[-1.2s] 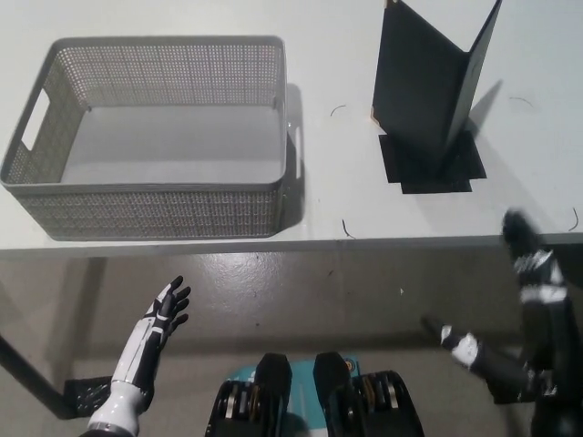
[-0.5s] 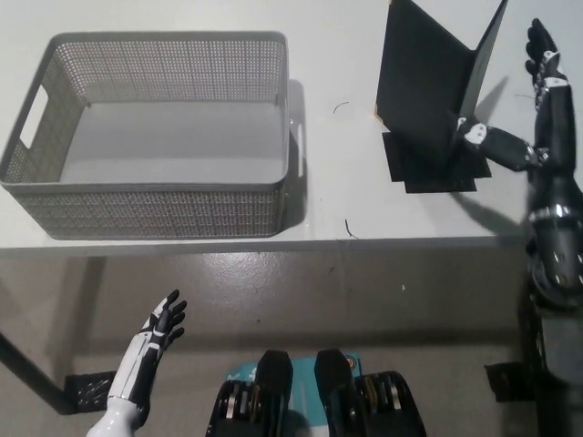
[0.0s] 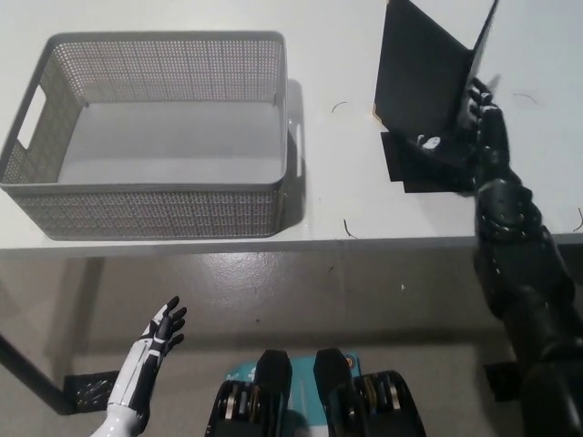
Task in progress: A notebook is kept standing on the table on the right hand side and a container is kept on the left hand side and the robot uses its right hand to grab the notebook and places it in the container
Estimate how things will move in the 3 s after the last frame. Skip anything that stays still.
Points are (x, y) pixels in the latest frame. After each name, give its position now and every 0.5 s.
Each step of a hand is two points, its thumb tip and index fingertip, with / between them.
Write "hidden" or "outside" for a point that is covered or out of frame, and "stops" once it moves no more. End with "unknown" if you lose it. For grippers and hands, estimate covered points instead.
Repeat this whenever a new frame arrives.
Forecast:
black notebook: (430, 80) (432, 63) (439, 42) (406, 9) (241, 17) (176, 89) (204, 119)
left robot hand: (167, 317)/(177, 298) (168, 322)/(179, 302) (169, 327)/(180, 308) (171, 336)/(181, 318) (176, 336)/(187, 317) (182, 337)/(193, 318) (184, 338)/(194, 319)
right robot hand: (406, 138)/(475, 81) (416, 84)/(474, 52) (439, 22)/(481, 15) (460, 0)/(503, 0) outside (155, 46)/(202, 3) (175, 29)/(258, 0)

